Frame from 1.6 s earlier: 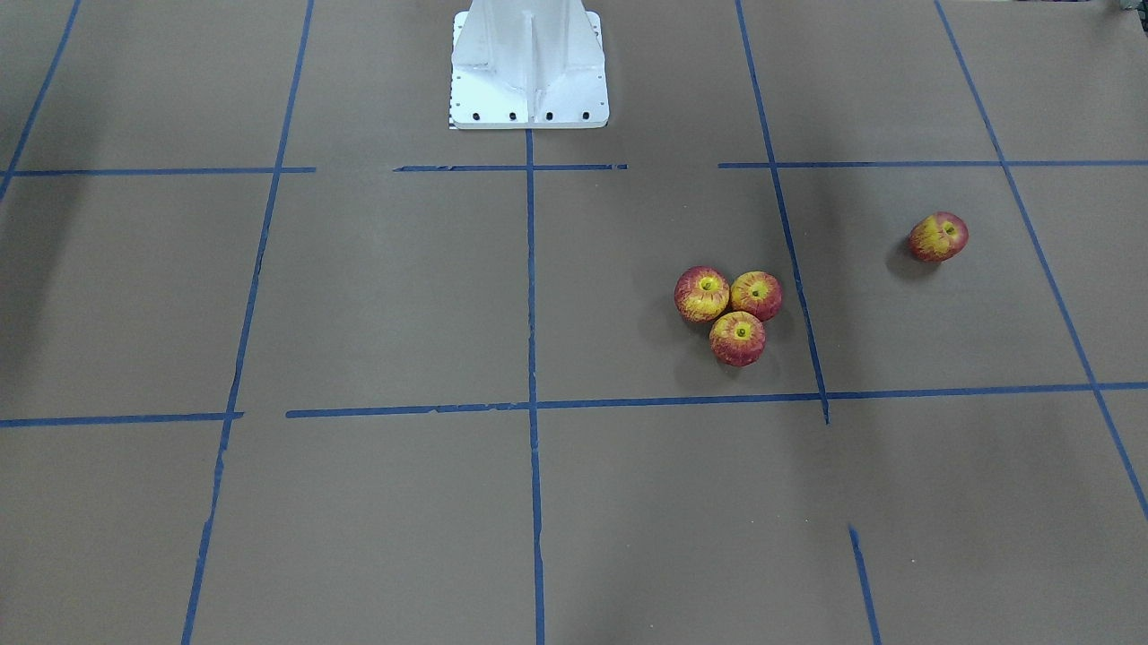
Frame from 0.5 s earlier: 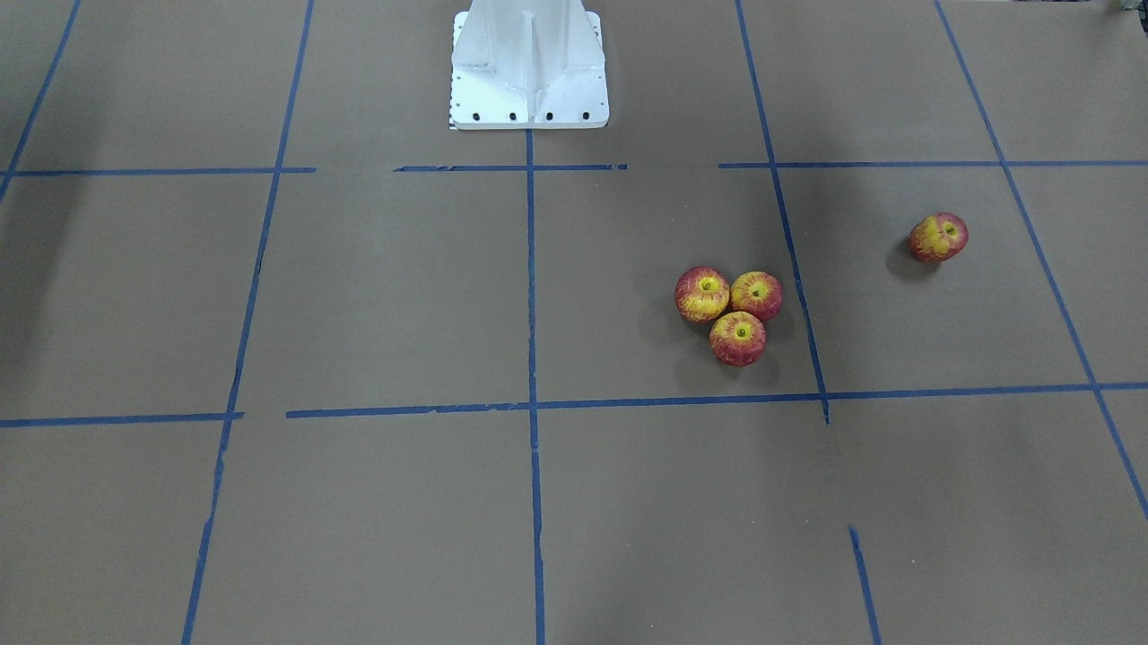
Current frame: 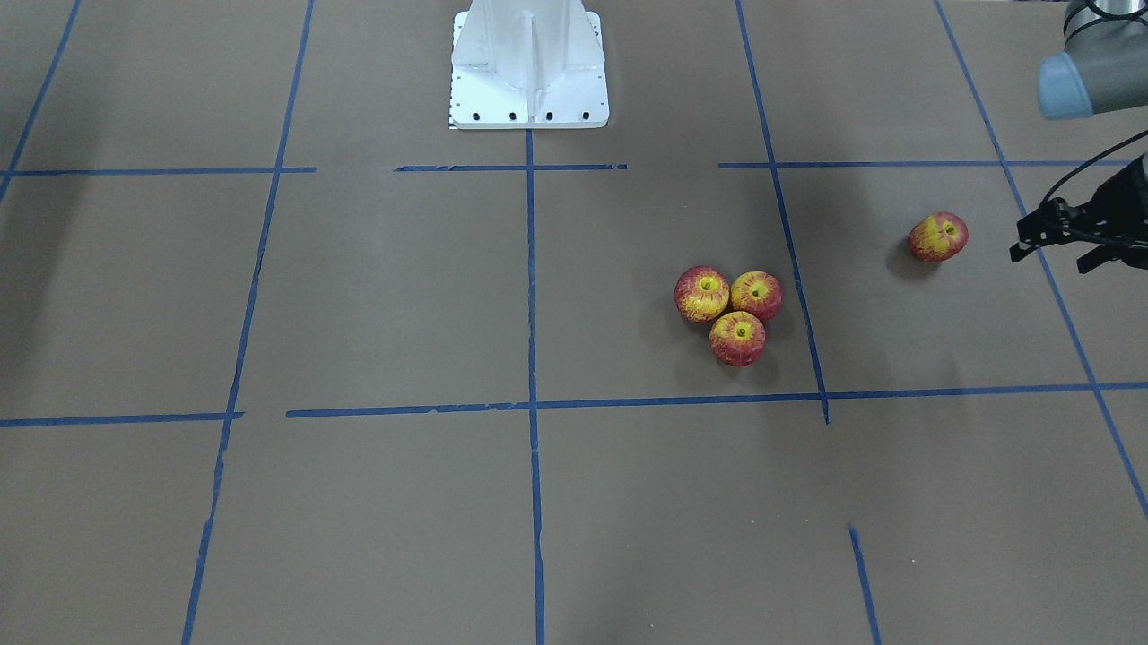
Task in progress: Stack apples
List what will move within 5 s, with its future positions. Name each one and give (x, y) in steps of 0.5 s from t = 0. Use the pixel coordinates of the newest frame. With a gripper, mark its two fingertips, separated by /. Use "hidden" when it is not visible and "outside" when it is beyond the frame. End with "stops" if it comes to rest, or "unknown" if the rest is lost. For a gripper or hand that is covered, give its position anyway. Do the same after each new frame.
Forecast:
red-yellow apple: (938, 237) (938, 237) (937, 237) (936, 237) (929, 236) (916, 235) (880, 243) (825, 258) (770, 273) (755, 277) (751, 279)
robot's left gripper: (1077, 268)/(1015, 256) (1002, 251)/(946, 242) (981, 249)/(925, 244) (966, 246)/(912, 242) (953, 243)/(901, 238) (939, 242)/(899, 238) (892, 244)/(852, 246) (808, 259)/(764, 268) (772, 272)/(728, 283) (767, 278)/(723, 288) (758, 277)/(714, 287)

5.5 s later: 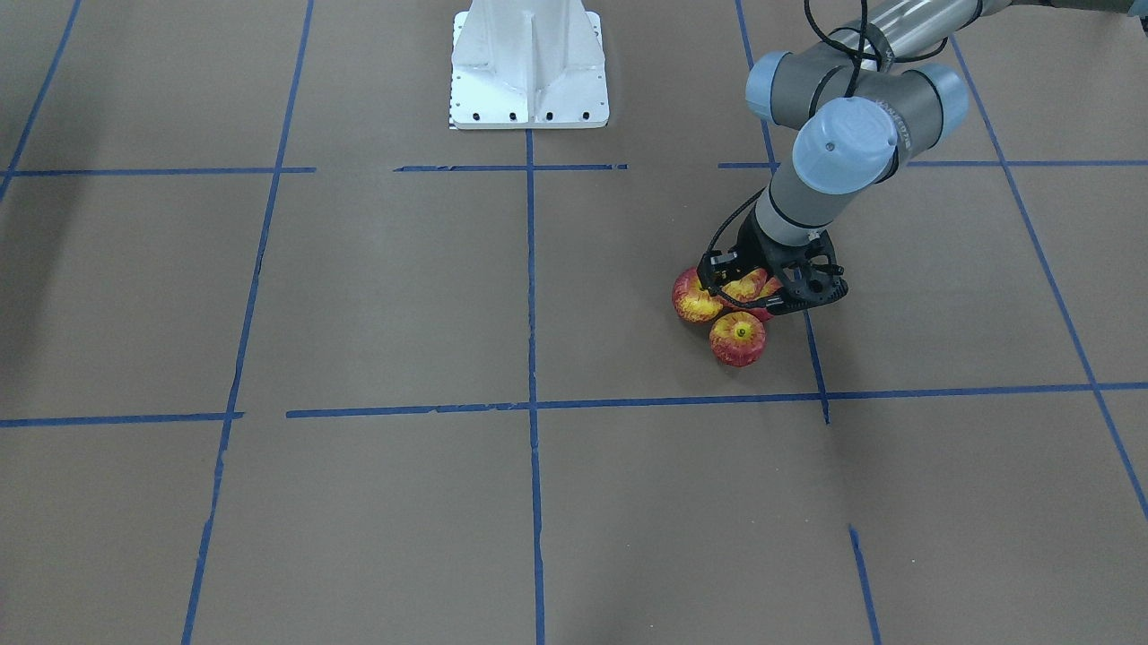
robot's left gripper: (756, 280)/(711, 290) (759, 283)/(714, 293) (770, 289)/(717, 301) (787, 283)/(727, 295) (906, 254)/(839, 262) (1089, 218)/(1016, 214) outside/(1146, 186) outside outside/(1146, 180) outside outside

